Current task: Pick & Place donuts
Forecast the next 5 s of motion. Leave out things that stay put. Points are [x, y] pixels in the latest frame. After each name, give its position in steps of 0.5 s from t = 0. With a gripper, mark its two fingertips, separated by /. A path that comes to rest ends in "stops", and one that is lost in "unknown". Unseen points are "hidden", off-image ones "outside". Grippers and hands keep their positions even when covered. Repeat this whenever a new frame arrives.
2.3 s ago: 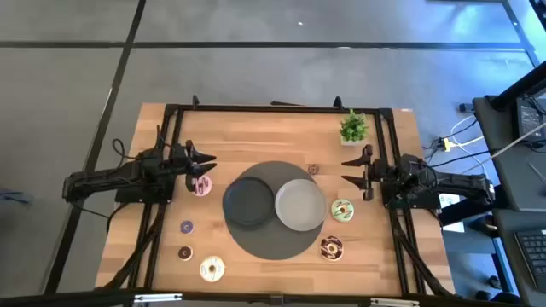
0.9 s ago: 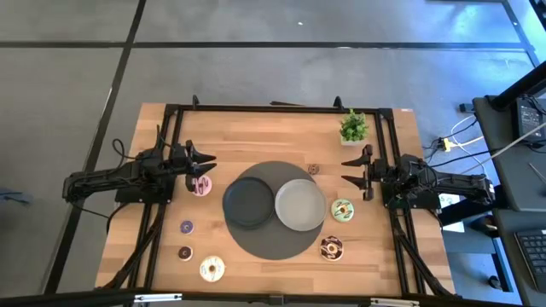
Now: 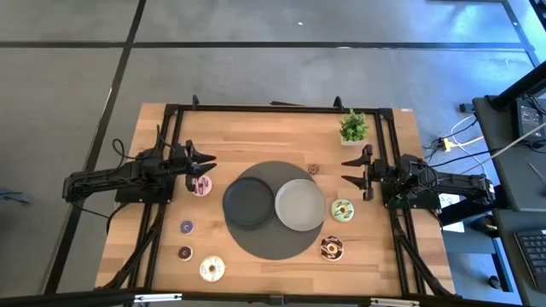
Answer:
small brown sprinkled donut: [313, 169] [313, 169] [313, 169] [313, 169] [313, 169] [313, 169] [313, 169] [314, 169] [309, 180] [302, 193] [299, 197]
robot's right gripper: [341, 176]/[342, 164] [341, 176]/[342, 164] [342, 175]/[341, 165] [341, 172]/[341, 163] [332, 165]/[335, 158] [320, 171]/[324, 166] [315, 169]/[320, 164] [316, 168]/[319, 165] [310, 172]/[310, 171] [303, 192]/[304, 191] [302, 195]/[303, 194]

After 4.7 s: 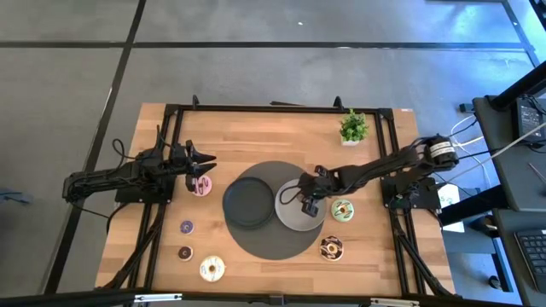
pink frosted donut: [200, 185] [200, 185] [200, 185] [200, 185] [200, 185] [200, 185] [223, 180] [246, 187] hidden hidden hidden
robot's left gripper: [216, 159]/[217, 165] [216, 157]/[216, 163] [214, 151]/[215, 157] [214, 163]/[216, 168] [197, 180]/[200, 183] [197, 182]/[197, 182] [220, 174]/[220, 174] [247, 184]/[247, 184] [249, 184]/[249, 185] [249, 181]/[249, 182] [247, 180]/[248, 185]
robot's right gripper: [303, 194]/[303, 193] [302, 196]/[303, 194] [300, 199]/[303, 191] [309, 188]/[313, 180] [310, 181]/[314, 173] stops

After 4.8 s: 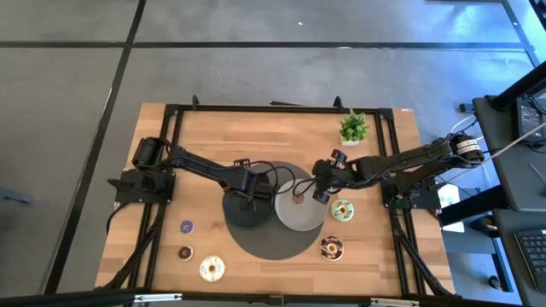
small purple donut: [187, 227] [187, 227] [187, 227] hidden hidden hidden [249, 186] [268, 169] [271, 170] stops
robot's left gripper: [248, 182]/[249, 185] [236, 179]/[238, 186] [200, 206]/[205, 211] [182, 223]/[188, 227] [182, 224]/[187, 227] [197, 221]/[197, 221] [253, 177]/[253, 177] [265, 167]/[265, 167] [269, 170]/[269, 171] stops
robot's right gripper: [314, 179]/[318, 171] [314, 179]/[318, 171] [316, 180]/[320, 172] [314, 180]/[318, 172] [313, 180]/[317, 172] [309, 180]/[312, 171] [282, 187]/[283, 176] [273, 187]/[275, 176] [272, 182]/[274, 171] [273, 176]/[276, 167] [276, 169]/[276, 169]

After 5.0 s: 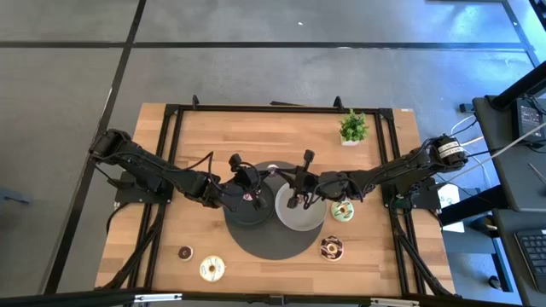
small purple donut: [272, 171] [278, 169] [291, 181] [305, 197] [311, 203] stops
robot's left gripper: [270, 172]/[270, 173] [268, 170]/[270, 174] [255, 176]/[259, 184] [255, 184]/[258, 191] [255, 184]/[258, 191] [255, 187]/[257, 195] [225, 217]/[226, 225] [216, 248]/[215, 256] [213, 250]/[212, 259] [211, 254]/[210, 262] [213, 261]/[212, 268]
robot's right gripper: [276, 169]/[276, 169] [280, 166]/[280, 166] [310, 201]/[310, 201] [312, 201]/[312, 201] [314, 202]/[314, 200] [312, 197]/[314, 190] [307, 194]/[309, 187] [307, 190]/[309, 184] [307, 190]/[309, 183] stops

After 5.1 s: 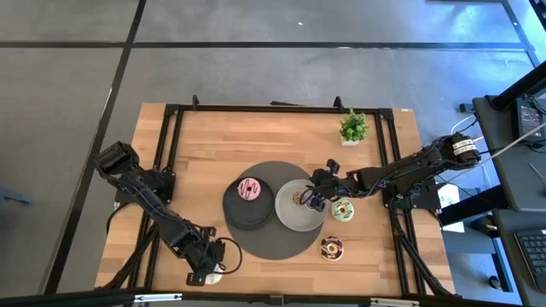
white frosted donut: [210, 272] [210, 272] [210, 274] [209, 275] [209, 275] [209, 276] [237, 244] [239, 214] [239, 204] [238, 206] [237, 212]
robot's left gripper: [213, 261]/[211, 267] [214, 261]/[213, 265] [212, 262]/[211, 268] [210, 262]/[209, 273] [210, 263]/[209, 272] [210, 268]/[210, 270] [236, 240]/[236, 240] [236, 203]/[236, 203] [236, 198]/[236, 199] [235, 200]/[235, 201] [232, 206]/[233, 207]

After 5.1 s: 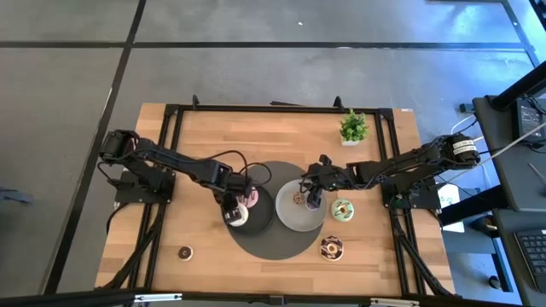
robot's left gripper: [232, 207]/[233, 209] [234, 202]/[234, 204] [232, 206]/[233, 208] [234, 202]/[235, 205] [229, 202]/[231, 206] [224, 205]/[226, 210] [200, 240]/[202, 246] [191, 250]/[193, 257] [190, 251]/[191, 257] [184, 251]/[184, 256] [184, 250]/[184, 255]

